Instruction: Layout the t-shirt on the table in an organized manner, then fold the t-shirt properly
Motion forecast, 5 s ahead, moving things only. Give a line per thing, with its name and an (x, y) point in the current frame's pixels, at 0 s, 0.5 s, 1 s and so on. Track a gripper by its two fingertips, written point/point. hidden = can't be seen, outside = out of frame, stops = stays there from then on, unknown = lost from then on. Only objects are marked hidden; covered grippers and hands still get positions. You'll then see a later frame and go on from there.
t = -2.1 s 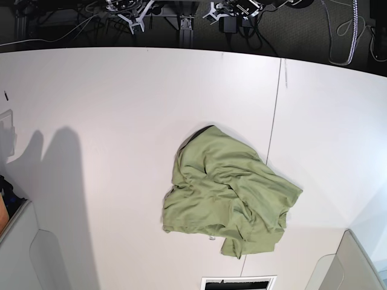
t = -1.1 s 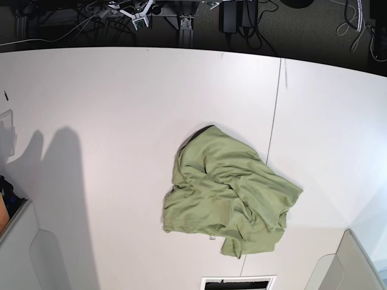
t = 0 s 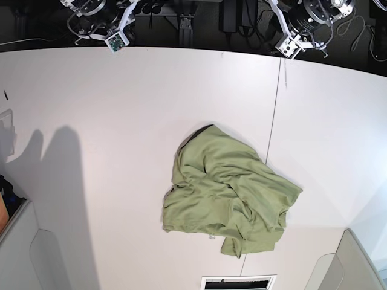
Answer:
olive green t-shirt: (227, 196) (227, 196) (227, 196) (227, 196) (227, 196) (227, 196) (227, 196) (227, 196) (227, 196) (227, 196) (223, 187)
robot's left gripper: (265, 52)/(257, 45) (284, 119)/(266, 102) (287, 110)/(270, 93) (280, 76)/(264, 59) (275, 68)/(259, 52) (268, 71)/(251, 53) (268, 64)/(252, 46) (270, 67)/(254, 49) (272, 77)/(256, 59) (286, 117)/(269, 101) (305, 169)/(288, 159)
robot's right gripper: (140, 43)/(131, 49) (155, 57)/(148, 60) (159, 60)/(151, 64) (155, 44)/(145, 48) outside/(146, 1) (153, 38)/(142, 43) (109, 65)/(98, 71) (95, 112)/(84, 116) (128, 157)/(115, 161) (190, 168)/(168, 173) (195, 164)/(194, 164)

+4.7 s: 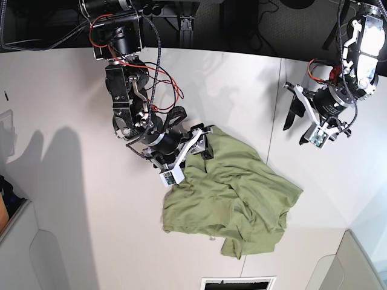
olive green t-shirt: (227, 196) (219, 181) (203, 154) (203, 152) (203, 154) (187, 145) (172, 137) (172, 137) (171, 137) (176, 137) (183, 141)
robot's left gripper: (294, 140)/(276, 127) (307, 190)/(290, 181) (256, 196)/(241, 183) (258, 182)/(256, 181) (295, 198)/(293, 196) (293, 143)/(290, 140) (267, 167)/(256, 153) (254, 182)/(241, 172) (256, 164)/(244, 154) (245, 146)/(244, 145) (299, 167)/(298, 167)
robot's right gripper: (207, 166)/(185, 171) (194, 152)/(193, 153) (164, 106)/(163, 106) (160, 106)/(160, 107) (135, 122)/(134, 123) (82, 129)/(78, 130) (91, 149)/(79, 151) (175, 131)/(163, 137) (223, 86)/(207, 106) (212, 100)/(211, 101) (222, 115)/(221, 116)

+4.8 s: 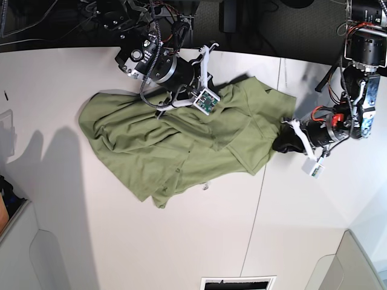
olive green t-shirt: (184, 135) (181, 149) (177, 164) (141, 154) (125, 147) (115, 143) (116, 144) (140, 150) (153, 153) (138, 149) (136, 149)
robot's left gripper: (273, 150)/(272, 149) (328, 196)/(327, 196) (305, 253)/(304, 252) (258, 241)/(242, 231) (252, 189)/(239, 179) (215, 157)/(201, 142) (195, 150)/(184, 135) (222, 154)/(221, 153) (257, 176)/(256, 174) (229, 173)/(219, 161) (244, 153)/(234, 141)
robot's right gripper: (218, 107)/(217, 108) (224, 130)/(222, 131) (111, 182)/(109, 183) (57, 157)/(31, 153) (91, 154)/(65, 152) (151, 125)/(124, 133) (149, 129)/(136, 133) (138, 151)/(137, 151) (63, 172)/(61, 172) (65, 157)/(40, 152) (91, 124)/(68, 120)

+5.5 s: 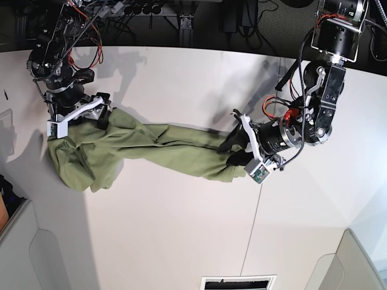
olive green t-shirt: (136, 149) (140, 158) (156, 176) (158, 181) (160, 186) (160, 186) (170, 161) (175, 137) (176, 132) (175, 133) (173, 138)
robot's left gripper: (223, 161)/(212, 149) (226, 167)/(224, 166) (243, 211)/(242, 211) (254, 201)/(243, 196) (250, 170)/(239, 163) (240, 167)/(240, 167) (272, 167)/(272, 167) (288, 165)/(287, 164) (287, 153)/(286, 152) (287, 152)/(286, 151) (291, 150)/(290, 149)
robot's right gripper: (100, 133)/(78, 127) (88, 141)/(88, 141) (79, 199)/(78, 199) (106, 197)/(85, 192) (106, 167)/(85, 163) (128, 176)/(125, 176) (130, 152)/(128, 152) (140, 109)/(115, 118) (87, 111)/(67, 107) (92, 135)/(90, 134) (47, 175)/(47, 175)

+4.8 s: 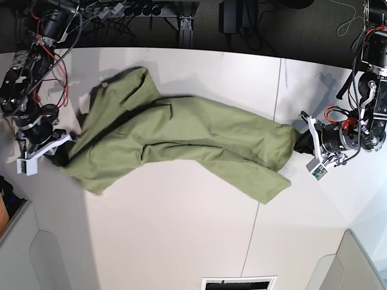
olive green t-shirt: (174, 134) (171, 145) (171, 145) (170, 143) (177, 135) (178, 134) (180, 135) (175, 129) (168, 117) (169, 118) (171, 119)
robot's left gripper: (291, 150)/(290, 149) (290, 146)/(284, 139) (296, 149)/(286, 140) (281, 136)/(280, 136) (310, 128)/(309, 127) (310, 136)/(300, 130) (312, 139)/(303, 133) (321, 132)/(321, 132) (323, 140)/(315, 135) (318, 161)/(307, 154) (297, 157)/(296, 156)
robot's right gripper: (62, 168)/(62, 168) (67, 156)/(51, 152) (105, 114)/(88, 112) (95, 112)/(94, 112) (48, 111)/(47, 110) (85, 118)/(74, 117) (150, 107)/(139, 114) (121, 95)/(120, 96) (129, 76)/(112, 89) (134, 103)/(116, 114) (133, 101)/(116, 112)

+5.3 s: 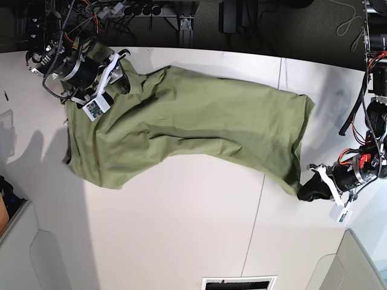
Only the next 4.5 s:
olive green t-shirt: (172, 120) (175, 122) (171, 157) (167, 156) (167, 156) (167, 155) (166, 153) (164, 149) (152, 150) (142, 152)
robot's left gripper: (297, 195)/(296, 195) (269, 216)/(268, 216) (282, 211)/(281, 211) (285, 211)/(284, 211) (301, 199)/(290, 198) (297, 115)/(287, 108) (264, 97)/(258, 93) (276, 100)/(275, 99) (241, 133)/(238, 127) (197, 174)/(189, 166)
robot's right gripper: (131, 98)/(113, 108) (119, 102)/(100, 110) (86, 156)/(68, 157) (123, 130)/(103, 135) (159, 132)/(138, 139) (158, 138)/(137, 145) (156, 137)/(135, 144) stops

